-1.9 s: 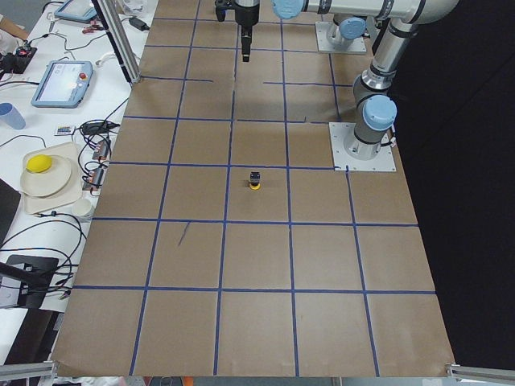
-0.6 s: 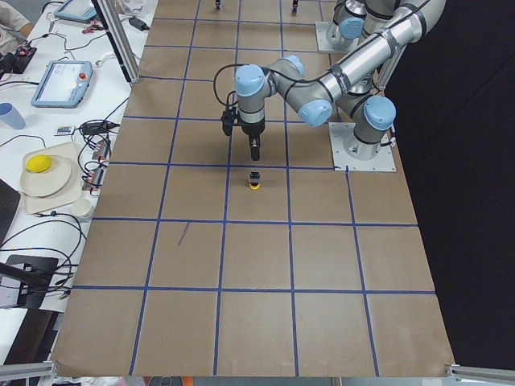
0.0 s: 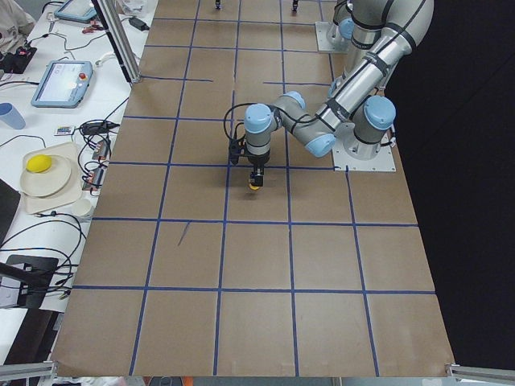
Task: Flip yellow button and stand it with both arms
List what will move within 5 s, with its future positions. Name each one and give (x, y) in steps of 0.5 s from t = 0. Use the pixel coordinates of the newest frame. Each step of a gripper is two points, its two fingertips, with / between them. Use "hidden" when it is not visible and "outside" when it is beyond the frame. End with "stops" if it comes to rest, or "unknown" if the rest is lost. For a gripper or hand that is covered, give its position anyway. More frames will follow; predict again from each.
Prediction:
yellow button with black body: (254, 181) (250, 177) (246, 173) hidden hidden hidden hidden hidden hidden hidden hidden
robot's left gripper: (260, 185)/(259, 166) (259, 186)/(260, 172) (251, 180)/(252, 173) (250, 146)/(251, 138) (257, 83)/(257, 75) (258, 26)/(258, 17) outside outside stops

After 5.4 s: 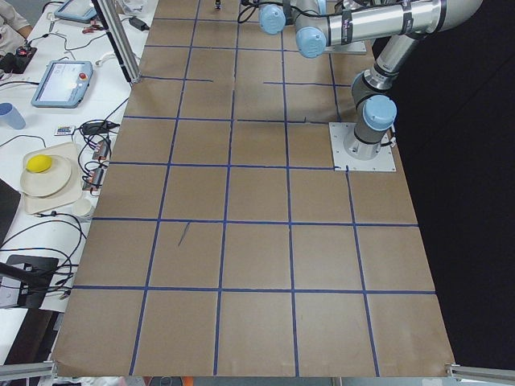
robot's left gripper: outside outside outside outside (254, 17)/outside (245, 47)/(246, 25) (250, 67)/(249, 52) (252, 63)/(248, 46) stops
robot's right gripper: outside outside outside outside outside outside outside outside outside outside (256, 1)/outside

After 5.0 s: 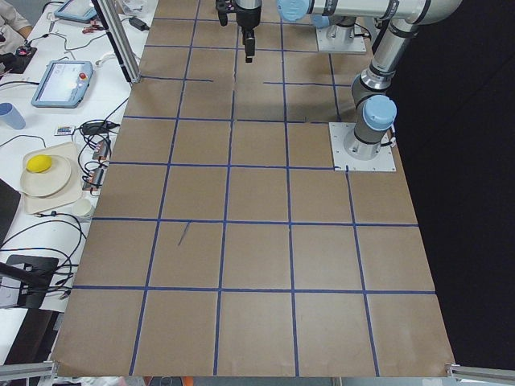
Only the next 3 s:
robot's right gripper: (256, 0)/outside (258, 1)/outside outside outside outside outside outside

